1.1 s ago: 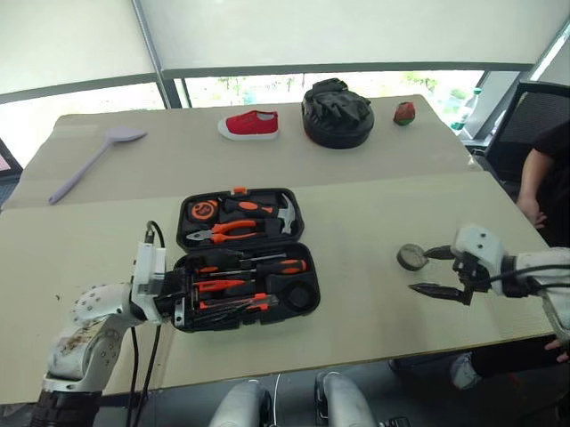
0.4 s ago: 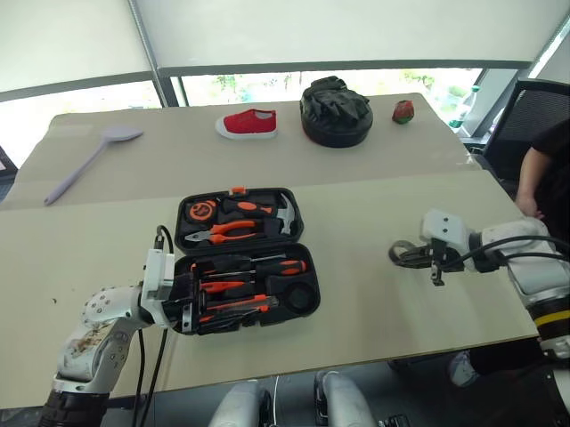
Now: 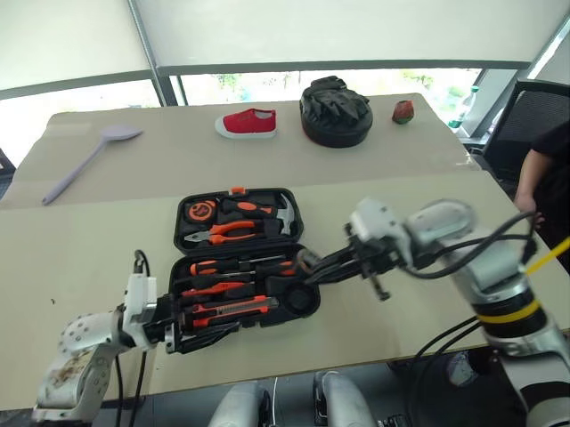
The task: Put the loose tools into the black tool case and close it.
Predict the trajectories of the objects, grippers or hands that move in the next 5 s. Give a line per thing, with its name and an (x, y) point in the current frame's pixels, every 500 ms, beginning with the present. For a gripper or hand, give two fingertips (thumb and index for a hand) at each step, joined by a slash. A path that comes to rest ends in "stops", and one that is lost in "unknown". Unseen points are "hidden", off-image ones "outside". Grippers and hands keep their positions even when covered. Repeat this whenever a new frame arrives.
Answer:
black tape roll: (308, 265) (304, 292) (307, 305) (303, 301) (306, 304) (319, 314) (331, 325) (330, 323) (330, 325) (332, 311) (333, 294)
black tool case: (243, 260) (244, 260) (249, 266) (245, 264) (247, 267) (258, 276) (269, 286) (267, 285) (267, 286) (270, 272) (274, 258)
left gripper: (221, 279)/(240, 325) (212, 287)/(226, 334) (207, 273)/(225, 315) (168, 260)/(183, 276) (173, 261)/(177, 264) (184, 269)/(188, 275) (194, 278)/(199, 286) (194, 242)/(197, 249) (208, 242)/(208, 249) (203, 234)/(204, 239) (196, 233)/(198, 238)
right gripper: (307, 270)/(304, 282) (303, 297)/(299, 310) (296, 298)/(309, 333) (319, 253)/(321, 271) (327, 245)/(325, 250) (334, 255)/(332, 260) (340, 264)/(338, 270) (330, 237)/(328, 242) (316, 238)/(316, 243) (320, 229)/(320, 234) (339, 222)/(336, 228)
human hand on the left: (543, 218)/(538, 228) (512, 180)/(505, 189) (548, 184)/(541, 187) (553, 180)/(547, 183) (549, 185)/(542, 187) (537, 199)/(528, 199) (525, 213)/(514, 211) (527, 209)/(515, 206) (526, 212)/(521, 217) outside outside

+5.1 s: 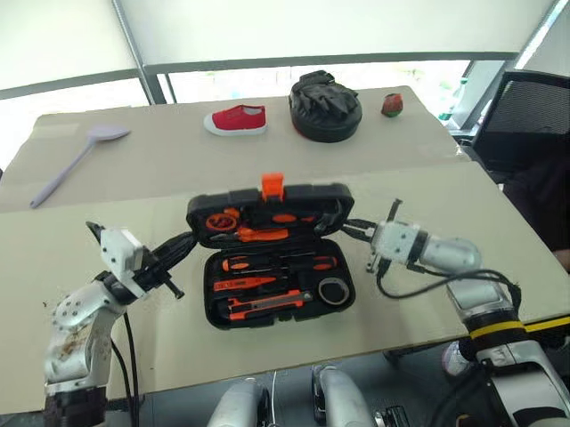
black tool case: (274, 255) (289, 295) (290, 295) (280, 283) (259, 260) (257, 259) (265, 261) stops
left gripper: (194, 233)/(197, 238) (164, 284)/(182, 304) (203, 231)/(219, 254) (226, 251)/(228, 255) (225, 249)/(227, 253) (275, 237)/(276, 240) (286, 245)/(286, 248) stops
right gripper: (343, 221)/(339, 227) (369, 248)/(362, 271) (378, 310)/(377, 315) (322, 310)/(322, 314) (316, 266)/(316, 269) (330, 275)/(330, 278) (314, 272)/(314, 275) (306, 278)/(306, 280) (305, 287)/(305, 290) (295, 280)/(295, 283) (292, 270)/(292, 273)
human hand on the left: outside outside outside (545, 206)/(527, 204) (539, 219)/(527, 219) (539, 228)/(527, 225) (547, 238)/(536, 235) (536, 230)/(525, 226) (541, 234)/(532, 230) (545, 236)/(534, 231) (547, 237)/(536, 233)

